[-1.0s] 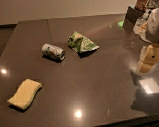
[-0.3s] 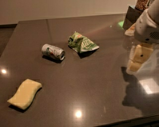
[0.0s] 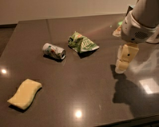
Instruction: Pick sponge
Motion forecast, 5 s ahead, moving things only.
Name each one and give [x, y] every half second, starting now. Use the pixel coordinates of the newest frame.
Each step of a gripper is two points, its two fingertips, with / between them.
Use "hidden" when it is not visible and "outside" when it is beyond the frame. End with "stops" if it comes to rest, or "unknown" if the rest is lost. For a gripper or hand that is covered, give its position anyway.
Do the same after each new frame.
yellow sponge: [25, 94] [25, 94] [25, 94] [25, 94] [25, 94] [25, 94] [25, 95] [24, 95] [26, 96] [35, 91] [41, 84]
robot gripper: [119, 72]/[114, 34] [98, 73]/[93, 36] [79, 79]/[74, 42] [68, 86]/[58, 50] [56, 95]/[44, 59] [46, 101]/[37, 70] [40, 102]/[34, 78] [36, 99]/[32, 86] [35, 91]/[33, 86] [41, 80]/[39, 77] [45, 71]/[44, 69]

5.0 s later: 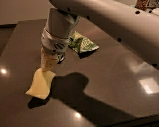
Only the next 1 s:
yellow sponge: [41, 84] [44, 76] [47, 71]
robot gripper: [45, 71]/[44, 69] [49, 64]/[47, 61] [53, 59]/[51, 56]

